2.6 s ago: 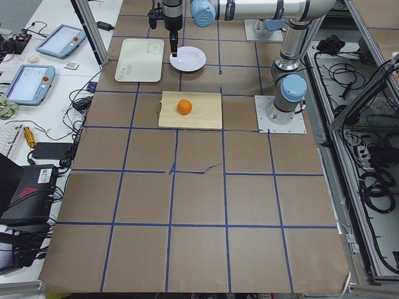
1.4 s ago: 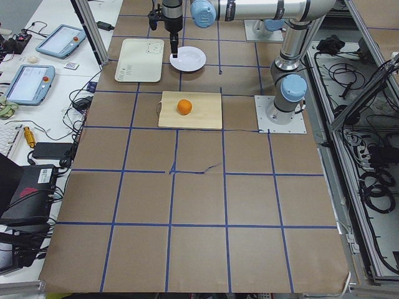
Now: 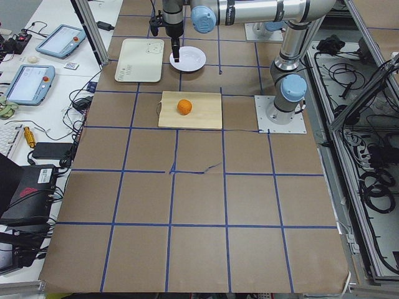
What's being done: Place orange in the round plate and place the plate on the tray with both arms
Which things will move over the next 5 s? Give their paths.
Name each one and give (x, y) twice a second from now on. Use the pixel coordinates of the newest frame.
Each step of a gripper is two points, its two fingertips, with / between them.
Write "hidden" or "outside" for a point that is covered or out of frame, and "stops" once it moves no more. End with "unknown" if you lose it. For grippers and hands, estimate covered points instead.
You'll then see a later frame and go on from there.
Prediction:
robot's left gripper: (178, 63)/(177, 49) (177, 62)/(177, 49) (177, 61)/(176, 48) (177, 61)/(176, 48) (177, 60)/(176, 47) (176, 58)/(175, 45) (177, 60)/(176, 47) (179, 73)/(177, 60) (186, 94)/(184, 82) (184, 105)/(182, 93) (185, 110)/(183, 99)

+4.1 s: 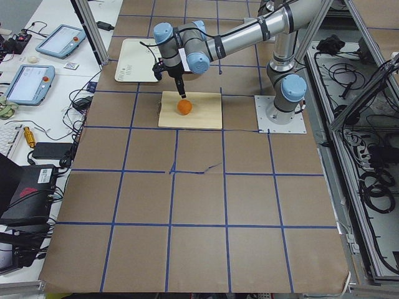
orange: (185, 107) (185, 107) (185, 107) (184, 106) (182, 105) (181, 94) (180, 70) (180, 51) (184, 56) stops
robot's left gripper: (185, 98)/(182, 86) (184, 107)/(182, 95) (186, 111)/(183, 100) (185, 113)/(183, 102) (183, 112)/(181, 103) (177, 104)/(173, 95) (172, 71)/(166, 62) (182, 56)/(176, 47) (187, 57)/(182, 49) (183, 53)/(177, 42) (175, 58)/(170, 47)

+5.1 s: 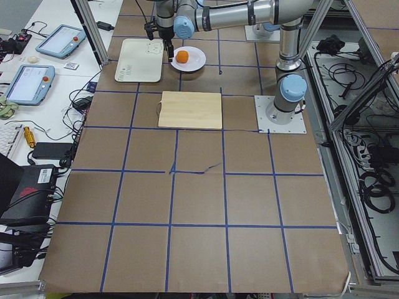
orange: (182, 57) (182, 57) (183, 57) (183, 57) (183, 57) (183, 57) (182, 58) (179, 59) (165, 48) (154, 44) (148, 48)
white round plate: (188, 59) (188, 59) (188, 59) (188, 59) (188, 59) (188, 59) (187, 59) (185, 58) (170, 49) (159, 44) (153, 48)
robot's left gripper: (171, 62)/(167, 51) (170, 80)/(166, 71) (169, 78)/(167, 67) (169, 70)/(169, 57) (171, 62)/(172, 49) (174, 62)/(177, 49) (175, 62)/(178, 49) (177, 62)/(180, 49) stops
robot's right gripper: outside (175, 19)/(178, 14) (183, 37)/(186, 34) (188, 48)/(191, 45) (191, 53)/(194, 50) (190, 54)/(193, 52) (189, 55)/(192, 54) (189, 55)/(190, 55) (179, 46)/(179, 46) (159, 37)/(159, 37) (151, 43)/(151, 43)

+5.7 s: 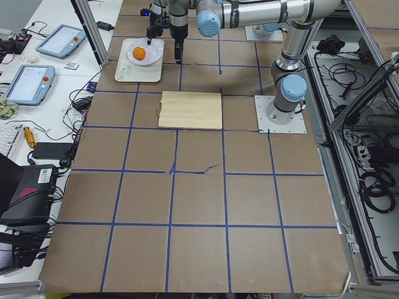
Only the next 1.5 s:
robot's right gripper: (149, 44)/(152, 44) (145, 35)/(150, 32) (155, 9)/(159, 2) outside

